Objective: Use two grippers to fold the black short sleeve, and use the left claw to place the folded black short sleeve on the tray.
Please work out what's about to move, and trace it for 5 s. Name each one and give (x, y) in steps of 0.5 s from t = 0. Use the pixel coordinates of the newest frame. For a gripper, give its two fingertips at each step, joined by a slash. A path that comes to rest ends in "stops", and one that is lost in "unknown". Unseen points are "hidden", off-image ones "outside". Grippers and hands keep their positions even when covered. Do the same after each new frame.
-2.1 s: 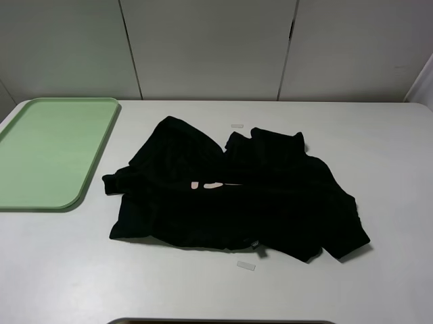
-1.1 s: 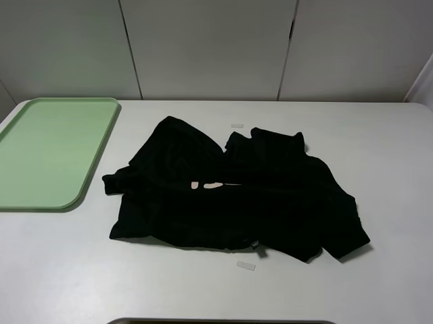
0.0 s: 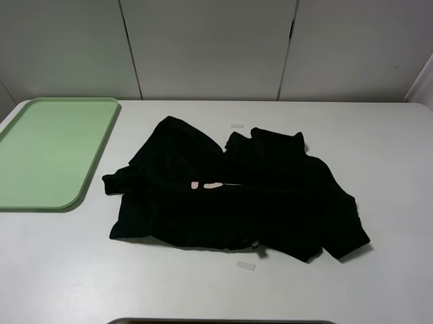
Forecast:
left gripper: outside outside outside outside (43, 196)/(35, 177) (63, 211)/(62, 192) (81, 214)/(83, 197) (95, 207)/(98, 192) (105, 205)/(108, 190) (113, 204)/(117, 189) (125, 198)/(129, 189)
right gripper: outside outside (417, 134)/(412, 118) (380, 152)/(373, 139) (339, 175)/(332, 163) (331, 193)/(322, 177) (325, 202)/(317, 186) (321, 209)/(315, 193) (319, 210)/(314, 198) (317, 209)/(314, 201) (315, 208)/(313, 202)

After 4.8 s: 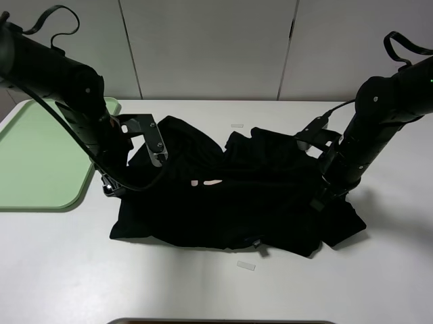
black short-sleeve shirt: (233, 190) (233, 190) (231, 188) (231, 186) (238, 161) (243, 117) (225, 83) (241, 118) (241, 154) (238, 160) (238, 165)
left gripper: (124, 198)/(129, 186) (127, 198)/(130, 193) (129, 196)/(132, 193) (131, 183)/(134, 179) (130, 146)/(134, 141) (89, 76)/(93, 71) outside outside (95, 99)/(99, 95) (105, 108)/(109, 105) (112, 119)/(116, 116)
right gripper: (315, 208)/(313, 202) (315, 208)/(313, 202) (312, 204)/(309, 199) (312, 191)/(309, 186) (332, 134)/(329, 129) (400, 90)/(396, 82) outside outside (349, 72)/(346, 66) (325, 89)/(322, 84) (317, 99)/(315, 94)

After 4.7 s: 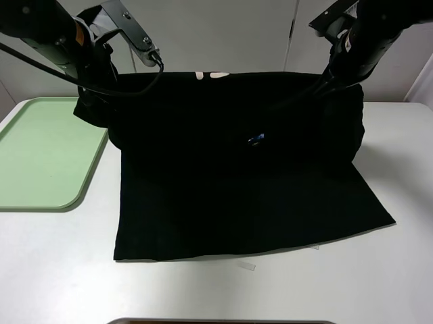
black short-sleeve shirt: (237, 163) (239, 167) (241, 171) (239, 181) (231, 170) (222, 157) (231, 171) (232, 185) (236, 189) (242, 193) (242, 195)
left gripper: (109, 111)/(113, 108) (113, 124)/(117, 120) (117, 136)/(121, 133) (120, 154)/(125, 150) (104, 121)/(108, 118) (112, 110)/(116, 108) (121, 148)/(125, 146) (121, 180)/(125, 177) (121, 186)/(125, 183) (124, 174)/(128, 172) (122, 185)/(127, 182)
right gripper: (317, 95)/(314, 90) (318, 101)/(315, 96) (318, 106)/(316, 101) (318, 130)/(315, 125) (311, 113)/(309, 108) (304, 96)/(301, 92) (306, 115)/(303, 110) (308, 158)/(305, 153) (310, 164)/(307, 159) (315, 169)/(312, 164) (318, 174)/(315, 170)

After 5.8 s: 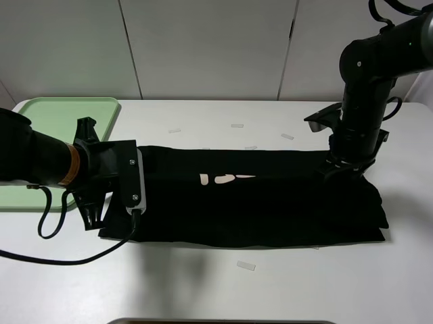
left gripper: (120, 202)/(124, 200) (120, 219)/(124, 186) (110, 199)/(118, 161) outside outside outside outside outside outside outside outside
right gripper: (323, 182)/(320, 178) (349, 212)/(327, 215) (349, 173)/(314, 181) (354, 94)/(311, 106) (367, 33)/(316, 49) (387, 7)/(331, 24) (391, 8)/(334, 25) stops

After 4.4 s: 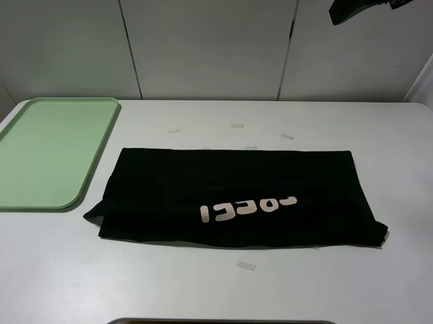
black short-sleeve shirt: (239, 198) (239, 198) (239, 198) (239, 198) (239, 198) (239, 198) (239, 198) (239, 198) (241, 200) (246, 205) (248, 207)
right gripper: (392, 9)/(334, 24) (393, 10)/(334, 26) (393, 11)/(334, 24) (392, 14)/(332, 22) (361, 70)/(309, 76) (333, 115)/(288, 120) (337, 135)/(292, 138) (343, 154)/(297, 155) (351, 175)/(305, 174) (364, 198)/(319, 196) (384, 184)/(336, 179)

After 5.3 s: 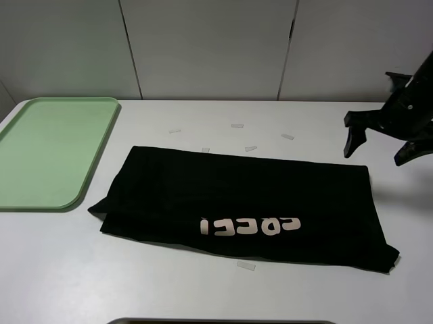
black short-sleeve shirt: (248, 207) (248, 207) (248, 207) (248, 207) (248, 207) (248, 207) (256, 206) (278, 202) (300, 198) (309, 187) (304, 189)
right gripper: (397, 165)/(346, 157) (403, 180)/(356, 165) (408, 195)/(365, 172) (405, 204)/(365, 178) (395, 210)/(358, 182) (381, 212)/(348, 184) (371, 204)/(345, 181) (377, 186)/(362, 173) (383, 169)/(379, 165) (385, 138)/(381, 135) (378, 147)/(374, 145)

